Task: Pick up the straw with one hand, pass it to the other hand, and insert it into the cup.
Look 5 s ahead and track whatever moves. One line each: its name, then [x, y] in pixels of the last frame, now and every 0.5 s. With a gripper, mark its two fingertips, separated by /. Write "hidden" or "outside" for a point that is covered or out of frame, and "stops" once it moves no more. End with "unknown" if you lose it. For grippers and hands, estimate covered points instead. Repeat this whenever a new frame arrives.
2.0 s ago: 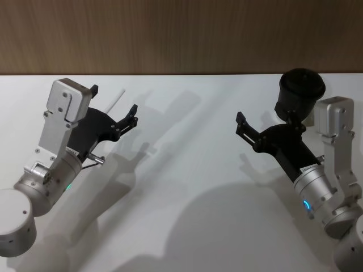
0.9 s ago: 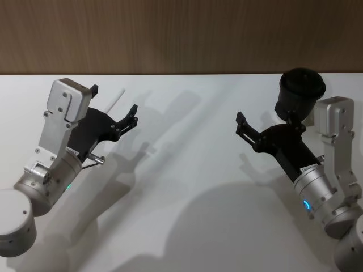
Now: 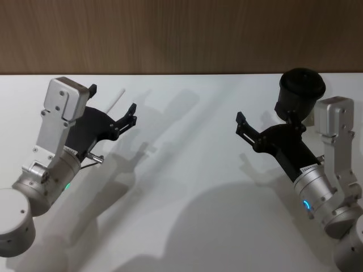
left gripper: [94, 86]/[134, 104] [86, 87]/[126, 104] [77, 92]/[118, 107] [71, 95]/[111, 111] [65, 102]/[105, 115] [60, 109]/[100, 120] [64, 110]/[103, 119] [69, 110]/[106, 119] [71, 111]/[108, 120] stops

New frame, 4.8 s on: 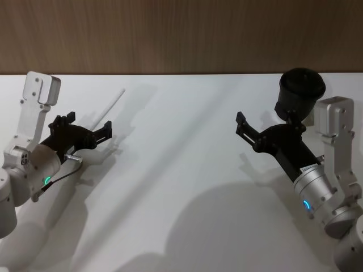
left gripper: [73, 113]/[109, 122] [75, 112]/[111, 122] [78, 112]/[114, 122] [82, 112]/[119, 122] [85, 115]/[121, 123] [80, 115]/[116, 121] [76, 117]/[112, 122] [75, 119]/[110, 125] [77, 119]/[107, 125] [78, 120]/[106, 124] [80, 120]/[104, 124]

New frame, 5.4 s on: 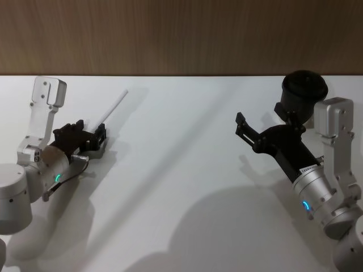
white straw: [100, 122] [100, 122] [100, 122] [99, 122] [99, 122] [98, 121] [97, 120] [96, 117] [99, 101] [104, 77] [115, 47]
left gripper: [81, 121]/[103, 124] [83, 121]/[101, 124] [85, 121]/[100, 124] [86, 122]/[98, 124] [88, 123]/[96, 125] [89, 123]/[95, 125] [90, 124]/[94, 125] [91, 121]/[95, 123] [92, 105]/[96, 107] [96, 81]/[101, 83] [107, 50]/[113, 54]

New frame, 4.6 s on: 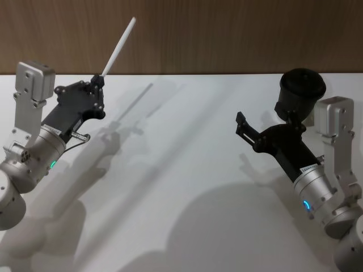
white straw: [105, 71] [117, 41] [129, 12] [138, 2] [141, 0] hidden hidden hidden hidden hidden hidden
left gripper: [97, 76]/[102, 78] [109, 43]/[115, 48] [122, 12]/[129, 18] [132, 0]/[138, 6] [135, 0]/[142, 3] stops
right gripper: [239, 113]/[278, 104] [239, 113]/[278, 104] [239, 113]/[278, 104] [239, 113]/[278, 104] [239, 113]/[278, 104] [239, 113]/[278, 104] [239, 113]/[278, 104] [240, 113]/[278, 103] [240, 112]/[279, 103] [243, 103]/[282, 93] [243, 89]/[280, 79]

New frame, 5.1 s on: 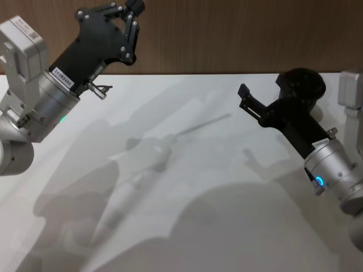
right gripper: [242, 86]/[280, 76] [231, 80]/[267, 69] [222, 71]/[256, 60] [221, 55]/[253, 45] [224, 34]/[252, 27] [217, 12]/[241, 8] outside outside outside outside outside

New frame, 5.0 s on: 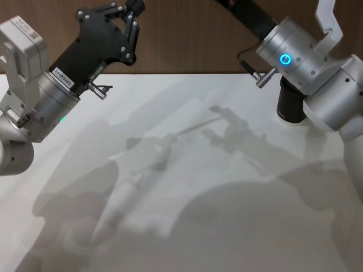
white straw: hidden hidden hidden [146, 0] [154, 1] [162, 2] [186, 5] [220, 6] [260, 5] [297, 5] [323, 6]
left gripper: [136, 0]/[143, 3] [136, 0]/[143, 3] [136, 0]/[143, 3] [136, 0]/[143, 3] [135, 0]/[145, 3] [128, 0]/[150, 6] [114, 0]/[160, 13] [107, 0]/[164, 17] stops

